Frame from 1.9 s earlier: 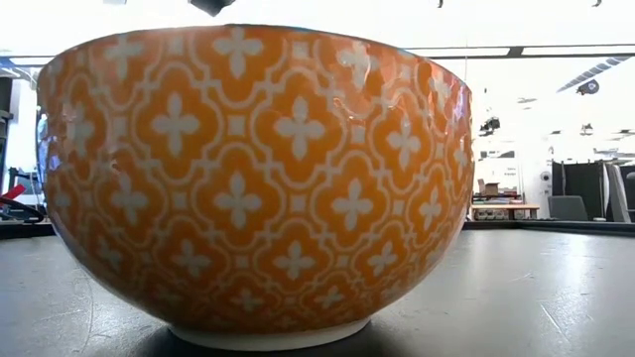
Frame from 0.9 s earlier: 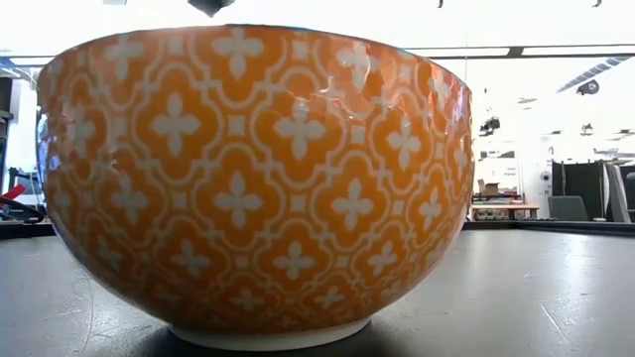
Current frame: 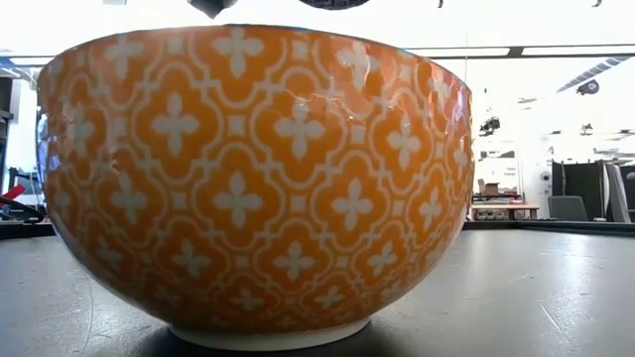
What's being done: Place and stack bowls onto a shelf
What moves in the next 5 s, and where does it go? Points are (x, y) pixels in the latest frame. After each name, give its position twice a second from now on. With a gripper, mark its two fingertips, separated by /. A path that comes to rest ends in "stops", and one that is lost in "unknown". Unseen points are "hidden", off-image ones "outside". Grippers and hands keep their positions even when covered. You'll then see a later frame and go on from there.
left gripper: outside outside outside outside outside (246, 118)/(253, 114) (244, 149)/(252, 146) (241, 159)/(251, 156) (239, 159)/(256, 153) (242, 141)/(259, 134) (239, 115)/(257, 107)
right gripper: outside outside outside outside outside (402, 29)/(400, 15) (405, 43)/(401, 31) (406, 53)/(400, 44) (405, 55)/(398, 45) (401, 64)/(392, 54) (392, 109)/(373, 99)

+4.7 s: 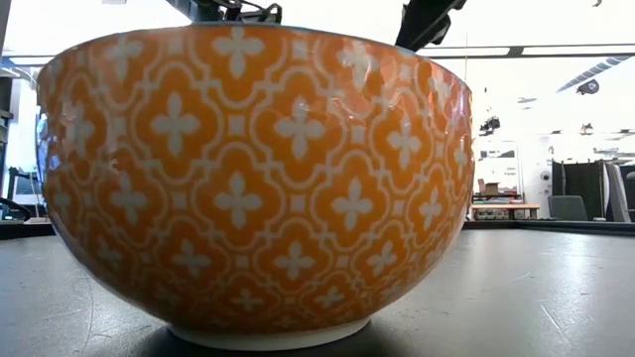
red patterned bowl: hidden hidden hidden hidden hidden hidden (248, 48) (231, 25) (222, 14) (216, 9) (219, 8)
left gripper: (243, 134)/(261, 127) (237, 102)/(255, 94) (226, 75)/(245, 67) (220, 65)/(240, 58) (220, 65)/(240, 58) (206, 61)/(227, 47) (199, 50)/(219, 30) (198, 41)/(217, 21) (198, 37)/(212, 22) (198, 34)/(206, 25) (200, 29)/(207, 22)
right gripper: (399, 68)/(389, 58) (387, 136)/(363, 126) (370, 193)/(340, 183) (347, 203)/(327, 198) (337, 190)/(327, 186) (325, 156)/(315, 151) (295, 68)/(286, 60) (278, 38)/(270, 30) (271, 30)/(263, 22) (271, 29)/(260, 16) (283, 40)/(266, 15)

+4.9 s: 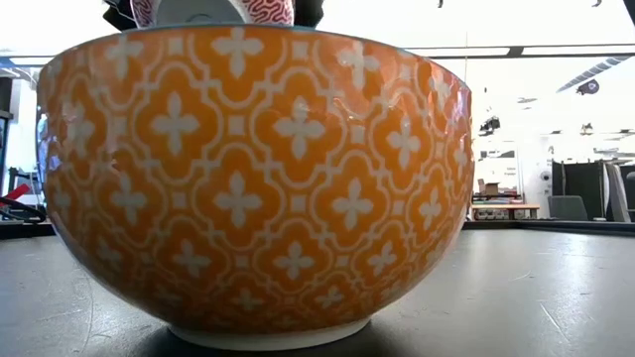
orange floral bowl: (254, 180) (254, 180) (254, 180) (254, 180) (254, 180) (254, 180) (254, 180) (254, 180) (258, 179) (267, 176) (280, 162)
red patterned bowl: (211, 5) (248, 22) hidden hidden hidden hidden hidden hidden hidden hidden hidden
left gripper: (198, 30)/(205, 23) (208, 26)/(215, 19) (222, 83)/(230, 78) (236, 141)/(244, 137) (237, 156)/(251, 150) (239, 138)/(256, 131) (236, 108)/(254, 100) (228, 83)/(246, 75) (226, 65)/(243, 57) (232, 54)/(247, 45) (243, 45)/(256, 35)
right gripper: (283, 40)/(266, 15) outside outside (391, 77)/(372, 63) (391, 77)/(372, 63) (393, 73)/(374, 59) (405, 48)/(373, 37) (407, 103)/(361, 90) (405, 150)/(358, 136) (401, 152)/(373, 141) (393, 143)/(377, 134)

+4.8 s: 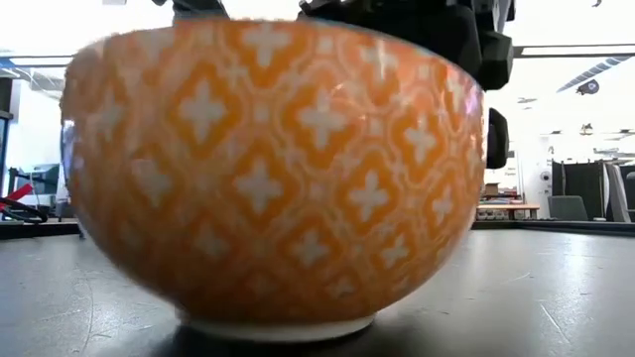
orange floral bowl: (273, 175) (292, 143) (311, 112) (329, 81) (307, 46) (294, 33) (287, 37) (283, 59) (277, 93) (270, 129) (269, 139)
left gripper: (236, 48)/(250, 38) (253, 40)/(265, 31) (271, 33)/(279, 25) (288, 26)/(294, 19) (293, 14)/(300, 4) (280, 22)/(290, 9) (277, 25)/(284, 20) (274, 49)/(281, 44) (267, 88)/(274, 82) (254, 124)/(261, 120) (248, 135)/(261, 129)
right gripper: (399, 154)/(382, 144) (384, 128)/(370, 119) (368, 101)/(358, 94) (353, 75)/(346, 69) (333, 38)/(328, 32) (317, 21)/(311, 13) (306, 16)/(300, 8) (312, 13)/(307, 6) (339, 12)/(336, 4) (370, 22)/(367, 16) (397, 53)/(393, 47)

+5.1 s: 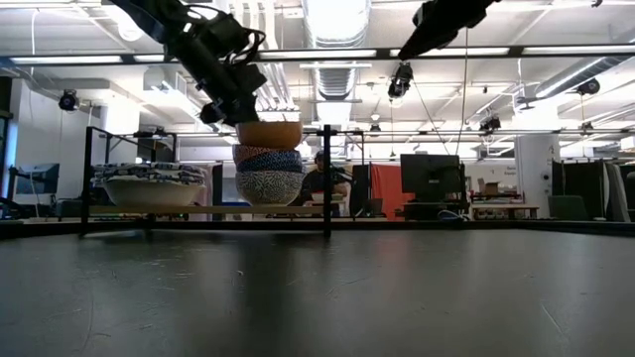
orange floral bowl: (269, 140) (267, 145) (265, 150) stops
left gripper: (247, 136)/(261, 130) (249, 132)/(262, 126) (251, 128)/(262, 123) (253, 111)/(263, 104) (250, 50)/(256, 36) (223, 30)/(226, 13) (203, 52)/(207, 35) (202, 76)/(206, 61) (206, 93)/(210, 78) (211, 109)/(214, 96) (213, 122)/(214, 113)
right gripper: (403, 60)/(398, 55) (409, 61)/(404, 55) (415, 62)/(410, 56) (422, 71)/(417, 65) (433, 97)/(429, 90) (451, 108)/(454, 96) (468, 106)/(476, 91) (477, 103)/(485, 87) stops

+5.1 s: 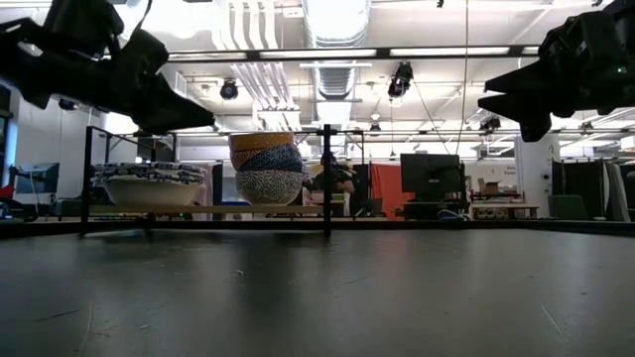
left gripper: (213, 125)/(214, 116) (194, 125)/(196, 118) (177, 116)/(179, 111) (172, 108)/(173, 103) stops

